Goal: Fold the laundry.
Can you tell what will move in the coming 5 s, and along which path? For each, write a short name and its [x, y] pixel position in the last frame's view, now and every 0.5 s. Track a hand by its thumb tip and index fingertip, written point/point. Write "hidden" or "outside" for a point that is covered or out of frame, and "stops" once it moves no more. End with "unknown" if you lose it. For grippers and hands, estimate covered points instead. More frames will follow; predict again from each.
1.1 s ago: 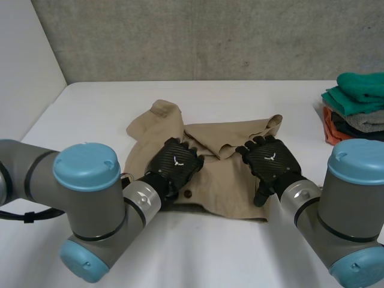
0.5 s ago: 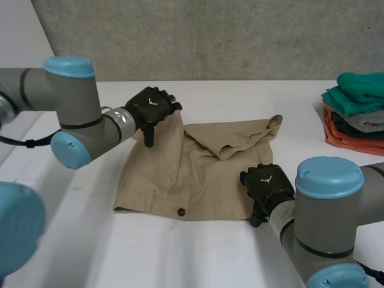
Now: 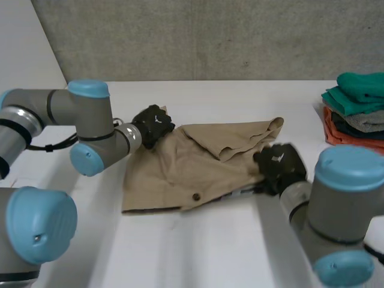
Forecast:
khaki shorts: [195, 161] [225, 149] [233, 141] [231, 138] [222, 145] [225, 150] [220, 150] [210, 155] [215, 169] [213, 160] [211, 171]
left black-gloved robot hand: [151, 146]/[171, 129] [162, 153]/[178, 114] [164, 154]/[177, 114] [151, 142]/[163, 120] [145, 147]/[161, 114] [150, 194]/[172, 153] [140, 181]/[159, 152] [124, 123]/[135, 110] [148, 160]/[160, 127] [158, 139]/[167, 124] [145, 186]/[159, 167]
right black-gloved robot hand: [258, 188]/[259, 169] [296, 123]/[299, 86] [290, 138]/[290, 102] [270, 167]/[265, 153] [285, 155]/[277, 141] [288, 146]/[280, 132] [296, 133]/[287, 118] [305, 128]/[292, 113] [277, 151]/[269, 137] [274, 126]/[266, 115] [290, 165]/[279, 155]

